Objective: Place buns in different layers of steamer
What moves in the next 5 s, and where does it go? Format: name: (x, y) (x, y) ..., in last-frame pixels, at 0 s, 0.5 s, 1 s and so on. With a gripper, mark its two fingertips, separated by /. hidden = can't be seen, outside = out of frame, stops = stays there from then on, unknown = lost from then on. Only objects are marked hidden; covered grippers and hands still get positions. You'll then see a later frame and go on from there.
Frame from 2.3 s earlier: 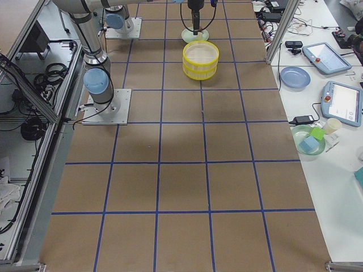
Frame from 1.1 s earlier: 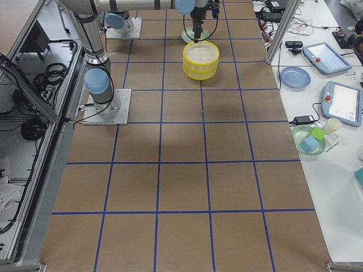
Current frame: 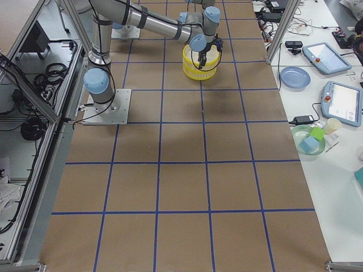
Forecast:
yellow steamer layer: (201, 57) (202, 58) (203, 59) (202, 69) (200, 80) (199, 90) (200, 87) (201, 83) (203, 62) (201, 56) (201, 55)
robot's left gripper: (198, 33)/(200, 41) (198, 35)/(199, 41) (199, 38)/(199, 40) (203, 31)/(204, 32) (202, 34)/(203, 35) (199, 49)/(200, 49) (198, 49)/(201, 55) (205, 36)/(208, 44) (207, 21)/(208, 28) (199, 21)/(200, 27) (196, 24)/(198, 31)
robot's right gripper: (199, 61)/(200, 68) (201, 66)/(201, 67) (203, 72)/(202, 73) (203, 93)/(203, 94) (202, 98)/(202, 99) (200, 99)/(200, 100) (200, 99)/(200, 100) (201, 92)/(201, 93) (202, 71)/(202, 71) (200, 63)/(200, 64) (200, 64)/(200, 65)

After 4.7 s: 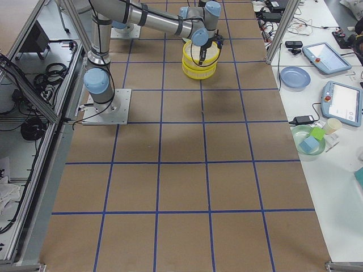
brown bun: hidden hidden hidden hidden hidden hidden (198, 38) (196, 41) (192, 47) (188, 53) (188, 53)
robot's left gripper: (198, 22)/(199, 28) (195, 25)/(197, 31) (194, 28)/(196, 34) (196, 30)/(197, 32) (201, 22)/(202, 23) (202, 19)/(202, 20) (198, 30)/(198, 31) (194, 43)/(194, 44) (196, 36)/(199, 42) (203, 14)/(205, 21) outside
robot's right gripper: (200, 63)/(200, 64) (200, 65)/(200, 66) (200, 66)/(200, 66) (200, 62)/(200, 67) (204, 40)/(204, 49) (197, 23)/(198, 33) (199, 25)/(201, 35) stops

